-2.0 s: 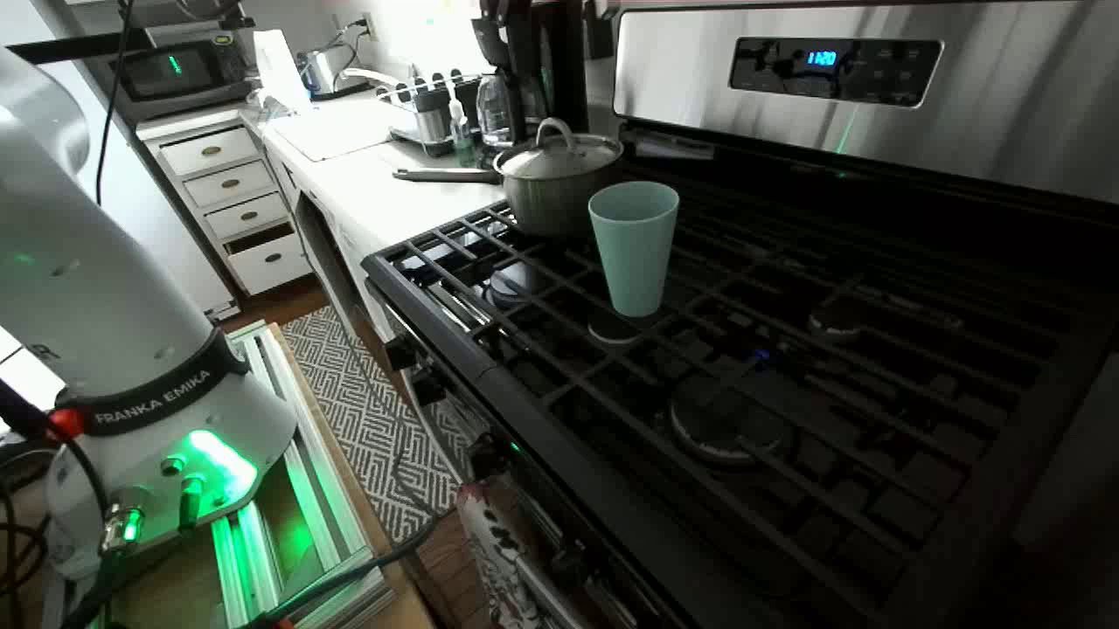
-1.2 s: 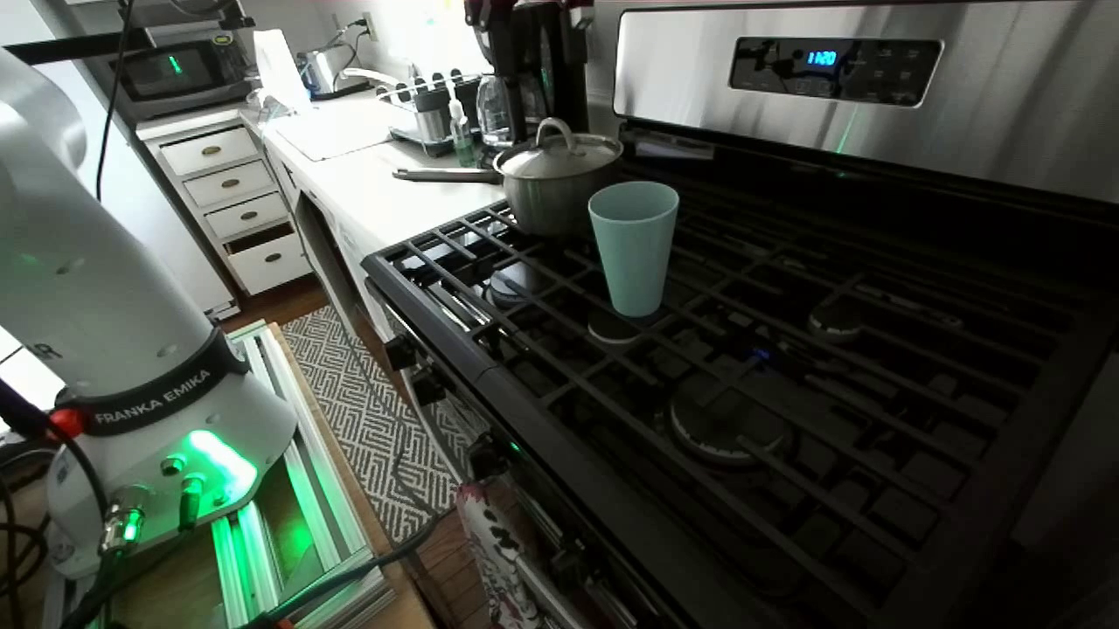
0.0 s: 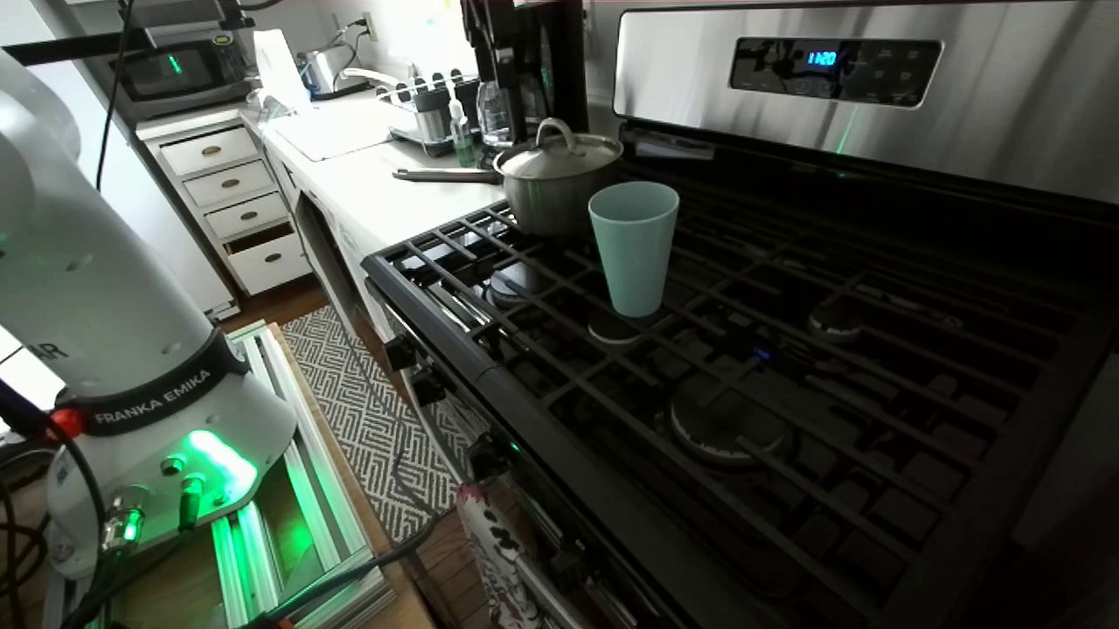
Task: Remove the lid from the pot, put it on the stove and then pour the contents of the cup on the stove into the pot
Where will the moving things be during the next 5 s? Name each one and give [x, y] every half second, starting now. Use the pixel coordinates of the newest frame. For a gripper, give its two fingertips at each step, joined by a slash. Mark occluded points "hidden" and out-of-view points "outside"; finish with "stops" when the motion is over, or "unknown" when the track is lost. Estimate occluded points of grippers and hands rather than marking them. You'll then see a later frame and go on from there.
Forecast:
steel pot lid: [558, 154] [558, 154] [558, 154] [558, 154] [558, 154] [558, 154] [557, 151] [554, 132] [551, 125] [579, 111] [645, 87]
gripper: [510, 87]/[493, 82] [522, 114]/[521, 96] [535, 137]/[542, 114] [547, 142]/[553, 125] [548, 145]/[556, 126] [554, 142]/[556, 136] [554, 141]/[556, 137] [551, 126]/[553, 122] [548, 109]/[550, 105] [569, 100]/[571, 96] [642, 62]/[645, 57]

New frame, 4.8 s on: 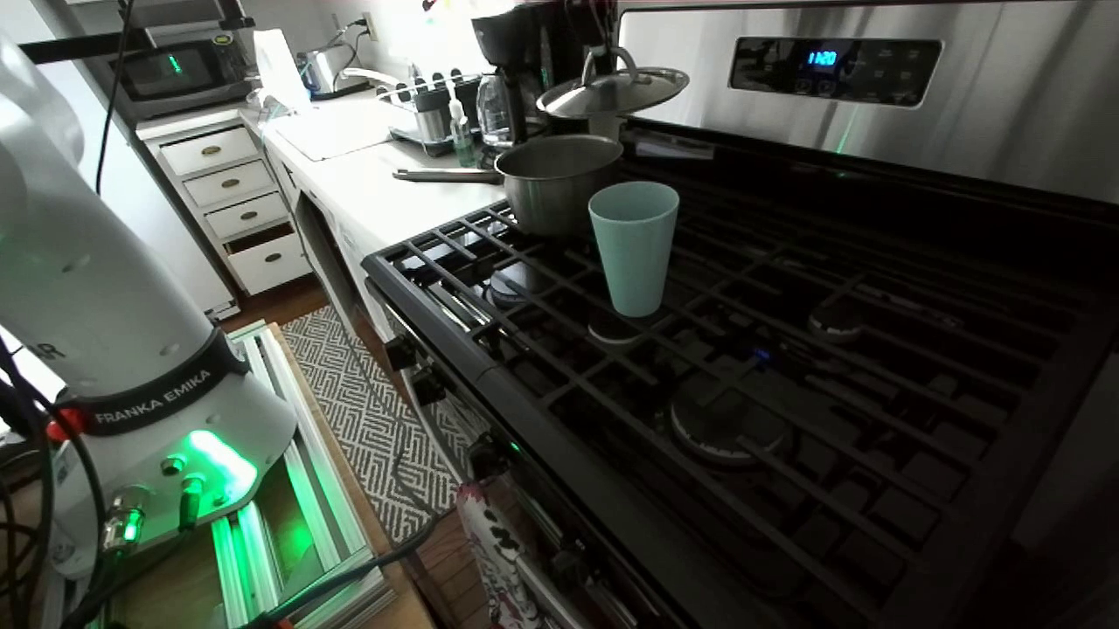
steel pot lid: [612, 89] [694, 83] [715, 108] [732, 135] [747, 164] [747, 200] [747, 229] stops
gripper: [608, 74]/[611, 70] [689, 64]/[692, 59] [729, 87]/[734, 81] [737, 120]/[741, 115] [742, 148]/[747, 143] [745, 192]/[749, 187] [741, 219]/[745, 213] [744, 221]/[748, 216] [743, 221]/[747, 216] [743, 222]/[747, 216] [733, 233]/[747, 217]

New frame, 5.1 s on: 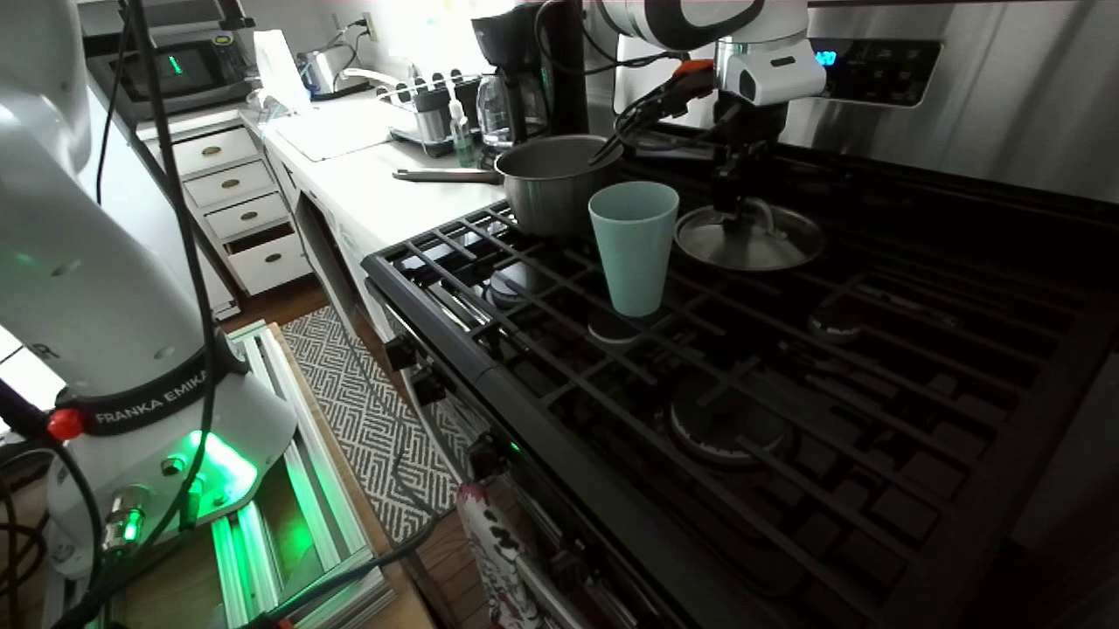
gripper: [732, 233]/[748, 215] [749, 203]/[776, 169] [782, 161]/[801, 125] [757, 167]/[761, 134] [764, 157]/[744, 129] [722, 158]/[695, 137] [710, 161]/[684, 139] [713, 187]/[676, 162] [712, 210]/[663, 182] [706, 235]/[663, 199] [693, 256]/[659, 225]

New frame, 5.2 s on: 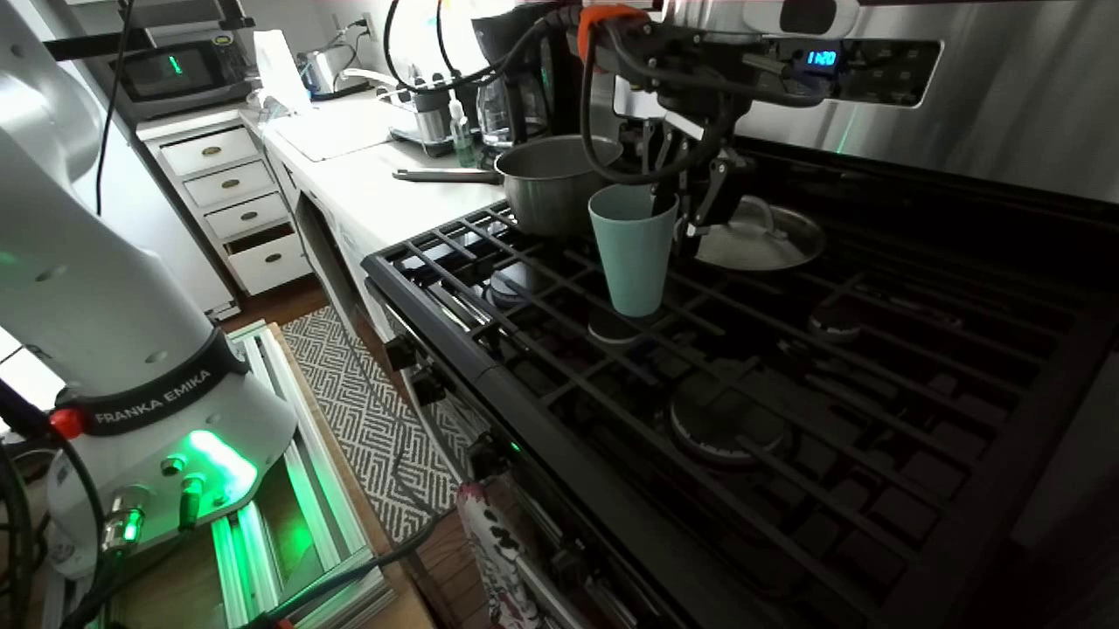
mint green plastic cup: [633, 246] [644, 240] [642, 200] [639, 157] [629, 135] [620, 121] [615, 117] [613, 109] [615, 95] [617, 85] [619, 76]
gripper: [686, 258]/[661, 235] [669, 246]/[666, 244] [673, 204]/[670, 202] [669, 132]/[667, 131] [666, 124]/[663, 124] [648, 98]/[645, 98] [651, 99]/[648, 99] [630, 81]/[627, 82] [632, 59]/[630, 62] [630, 46]/[628, 48] [622, 39]/[621, 42]

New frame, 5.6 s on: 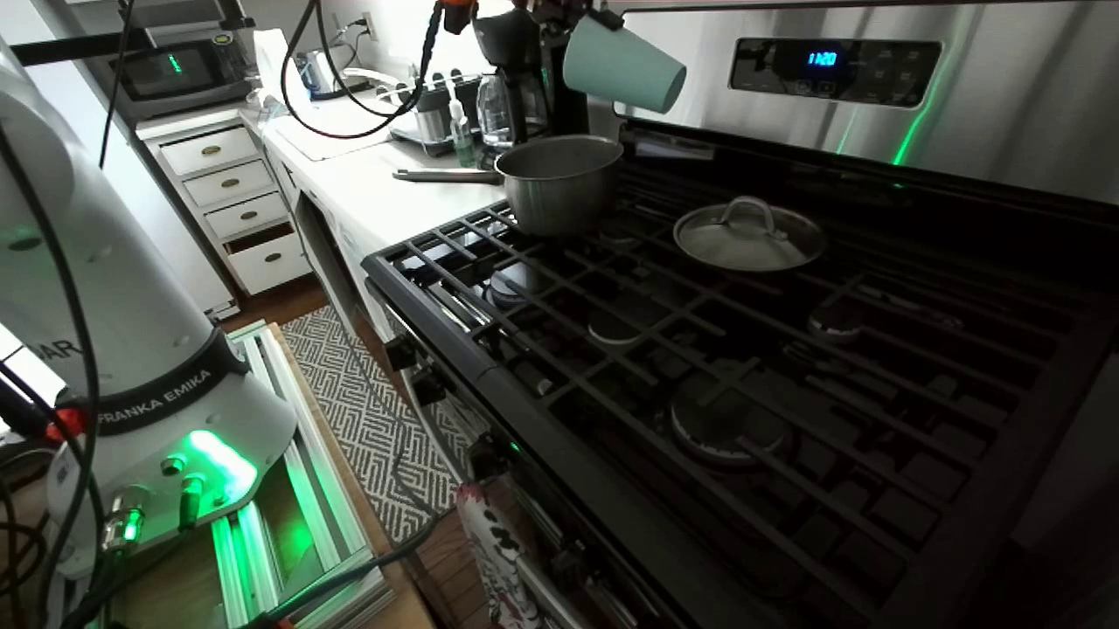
mint green plastic cup: [621, 66] [621, 68] [617, 86] [616, 102] [620, 107] [612, 125] [596, 159] [580, 190] [570, 206] [567, 222] [575, 230]
gripper: [619, 25]/[618, 28] [618, 24]/[617, 27] [617, 50]/[616, 53] [625, 67]/[623, 69] [639, 71]/[636, 73] [640, 92]/[637, 93] [628, 141]/[624, 141] [614, 172]/[611, 173] [608, 193]/[604, 193] [603, 211]/[599, 211] [612, 220]/[609, 220]

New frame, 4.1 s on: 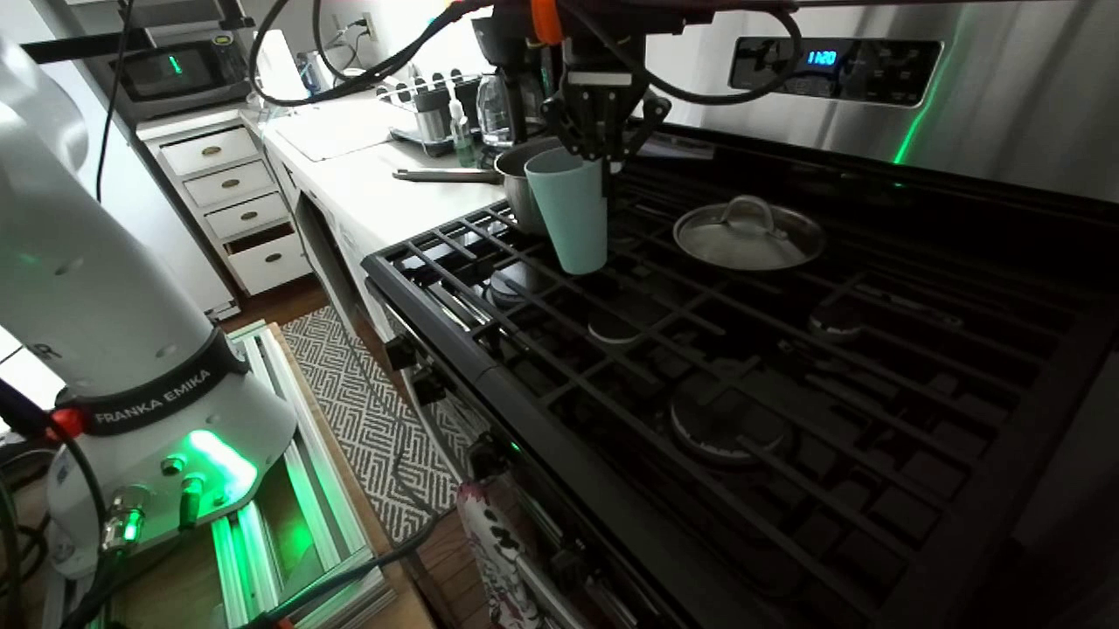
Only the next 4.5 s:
gripper: [607, 196]/[604, 196] [603, 213]/[600, 212] [614, 221]/[610, 221] [609, 220]/[606, 219] [609, 220]/[606, 219] [617, 233]/[593, 228] [642, 224]/[580, 214] [663, 171]/[587, 166] [646, 74]/[563, 79] outside

